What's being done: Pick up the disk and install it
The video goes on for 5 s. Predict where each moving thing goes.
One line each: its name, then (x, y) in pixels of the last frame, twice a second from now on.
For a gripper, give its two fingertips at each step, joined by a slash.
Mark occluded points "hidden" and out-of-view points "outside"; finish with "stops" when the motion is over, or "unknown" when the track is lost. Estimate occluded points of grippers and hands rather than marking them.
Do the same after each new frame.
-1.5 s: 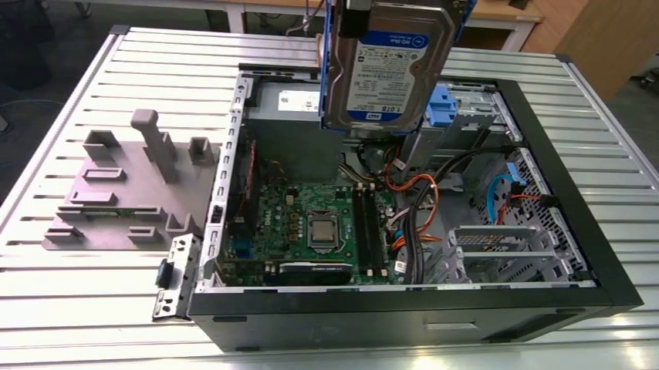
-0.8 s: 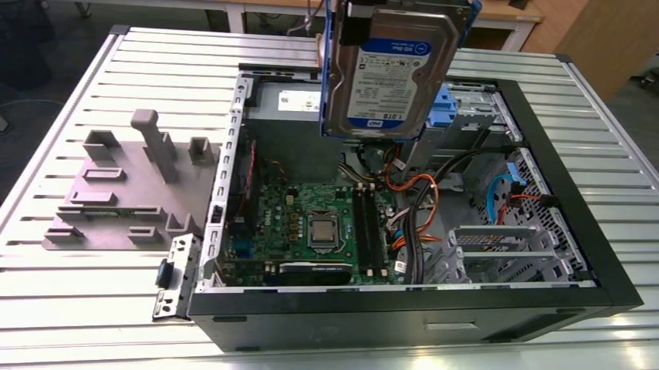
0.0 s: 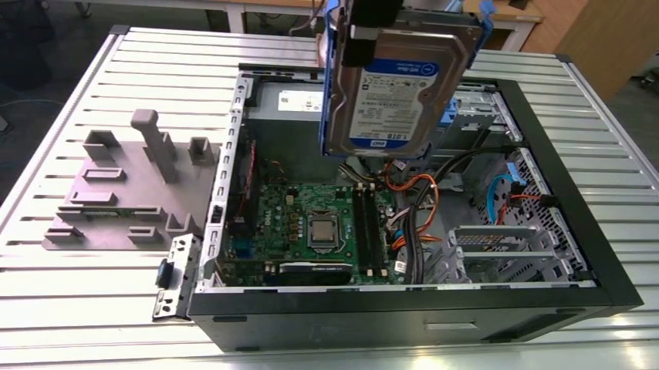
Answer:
hard disk in blue caddy: (396, 88) (410, 93) (423, 98) (427, 99) (429, 101) (434, 110) (440, 122) (456, 126) (473, 129) (483, 134) (494, 139)
gripper: (355, 46)/(356, 66) (364, 53)/(366, 73) (386, 55)/(390, 76) (391, 56)/(395, 76) (391, 56)/(395, 77) (394, 71)/(399, 93) (399, 81)/(404, 105) (419, 84)/(426, 107) (438, 87)/(445, 110) (454, 89)/(462, 112) (464, 97)/(473, 120)

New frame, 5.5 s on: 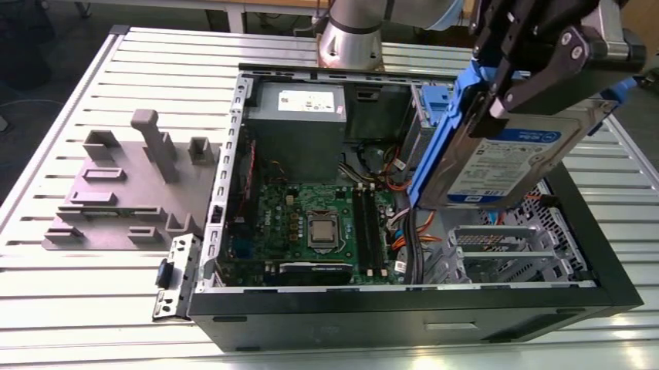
hard disk in blue caddy: (505, 144) (511, 150) (519, 155) (530, 161) (541, 166) (551, 172) (555, 180) (556, 186) (550, 191) (546, 195) (542, 199)
gripper: (471, 107)/(480, 131) (478, 113)/(488, 137) (492, 118)/(503, 143) (505, 124)/(516, 148) (517, 130)/(529, 155) (526, 137)/(539, 162) (532, 145)/(545, 170) (531, 154)/(544, 179) (528, 160)/(539, 185) (524, 165)/(535, 190) (521, 169)/(532, 194)

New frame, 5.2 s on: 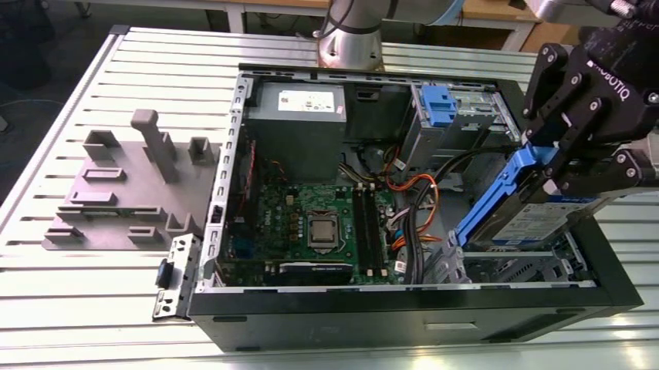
hard disk in blue caddy: (541, 200) (537, 203) (533, 207) (532, 208) (528, 213) (521, 221) (511, 232) (501, 243) (491, 254) stops
gripper: (519, 171)/(530, 195) (516, 175)/(527, 200) (514, 180)/(524, 204) (513, 181)/(523, 205) (513, 181)/(523, 205) (513, 179)/(524, 206) (509, 177)/(524, 213) (506, 188)/(517, 215) (504, 201)/(508, 212) (502, 211)/(503, 211) (503, 211)/(503, 211)

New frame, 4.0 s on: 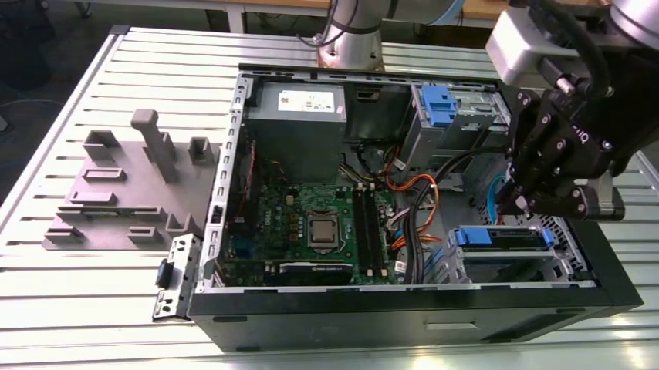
gripper: (504, 201)/(508, 212) (502, 211)/(503, 211) (503, 211)/(503, 211) (505, 211)/(506, 211) (506, 211)/(506, 211) (506, 211)/(506, 211) (508, 211)/(508, 211) (516, 211)/(516, 212) (531, 212)/(531, 212) (542, 212)/(543, 213) (544, 212)/(544, 213)

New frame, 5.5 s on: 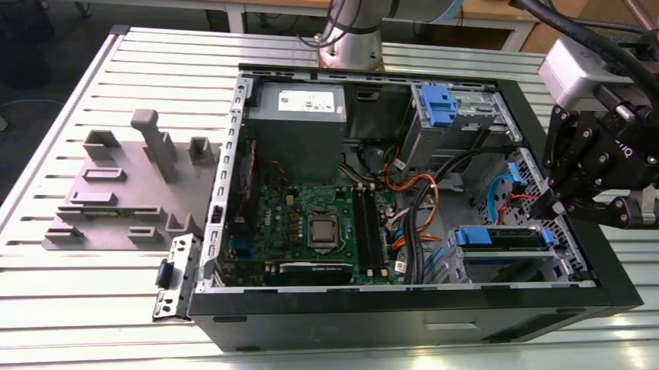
gripper: (544, 212)/(544, 213) (546, 212)/(547, 213) (556, 211)/(556, 211) (558, 213)/(558, 214) (557, 211)/(557, 211) (557, 209)/(557, 209) (555, 205)/(556, 205) (555, 205)/(555, 206) (555, 204)/(555, 205) (553, 201)/(553, 201) (549, 195)/(550, 196)

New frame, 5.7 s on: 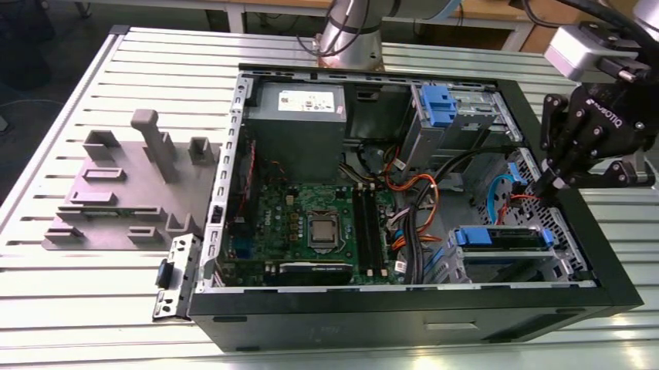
gripper: (542, 192)/(543, 193) (541, 194)/(542, 194) (543, 194)/(544, 194) (545, 194)/(545, 195) (547, 196)/(548, 197) (546, 194)/(555, 205) stops

